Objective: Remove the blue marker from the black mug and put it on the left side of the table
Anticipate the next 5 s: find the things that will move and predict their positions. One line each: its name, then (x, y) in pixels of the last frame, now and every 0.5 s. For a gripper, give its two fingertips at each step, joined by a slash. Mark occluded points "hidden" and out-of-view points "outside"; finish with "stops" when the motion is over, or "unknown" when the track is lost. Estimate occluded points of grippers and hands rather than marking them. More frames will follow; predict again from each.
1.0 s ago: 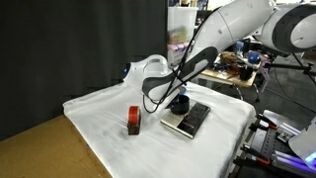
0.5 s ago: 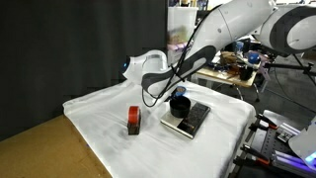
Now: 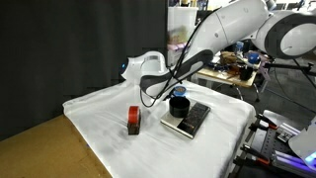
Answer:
blue marker: (171, 96) (171, 96) (170, 95) hidden hidden hidden (154, 106) (154, 106) (154, 107) hidden hidden
gripper: (174, 95)/(172, 98) (173, 97)/(171, 99) (172, 97)/(170, 99) (168, 99)/(166, 101) (163, 102)/(161, 104) (160, 105)/(158, 107) (160, 109)/(159, 112) (161, 111)/(159, 114) (161, 112)/(159, 115) (161, 112)/(159, 115) (161, 119)/(159, 122)

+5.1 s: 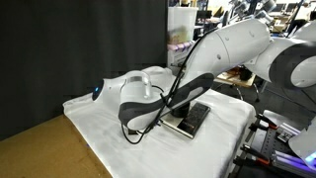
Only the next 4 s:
blue marker: hidden hidden (156, 122) (164, 133) (169, 139) stops
gripper: (161, 121)/(159, 124) (161, 125)/(159, 128) (164, 126)/(162, 129) (167, 126)/(164, 132) (169, 122)/(162, 136) stops

